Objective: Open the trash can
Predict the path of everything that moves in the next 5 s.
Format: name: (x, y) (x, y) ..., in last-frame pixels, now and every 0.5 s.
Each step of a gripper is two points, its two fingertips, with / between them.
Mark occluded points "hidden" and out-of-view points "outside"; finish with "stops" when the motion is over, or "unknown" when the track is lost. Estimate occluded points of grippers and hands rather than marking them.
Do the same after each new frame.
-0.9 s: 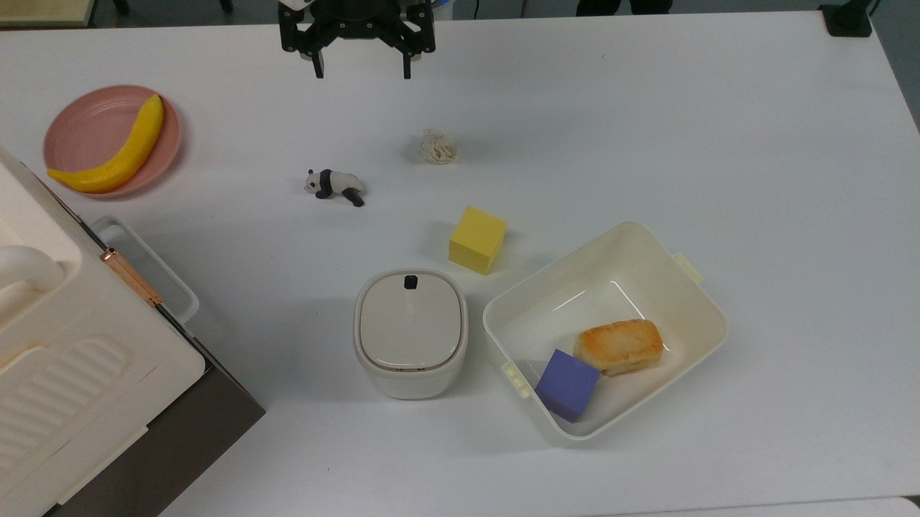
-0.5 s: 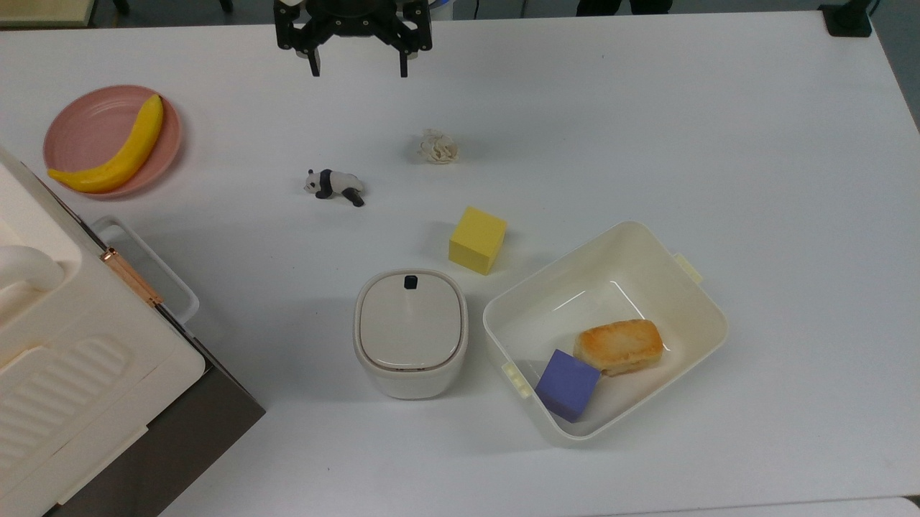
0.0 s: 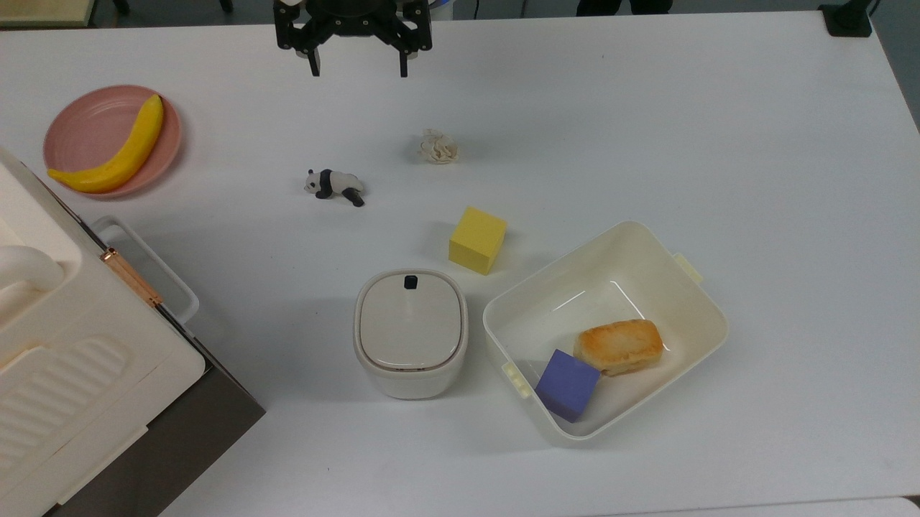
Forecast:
gripper: (322, 70)/(402, 71) (322, 70)/(401, 71) (343, 78)/(383, 77) (362, 79)/(364, 79) (341, 78)/(385, 77) (359, 80)/(368, 80) (364, 110)/(365, 110) (382, 204)/(383, 204) (413, 277)/(413, 277) (419, 301)/(420, 301) (416, 290)/(416, 290)

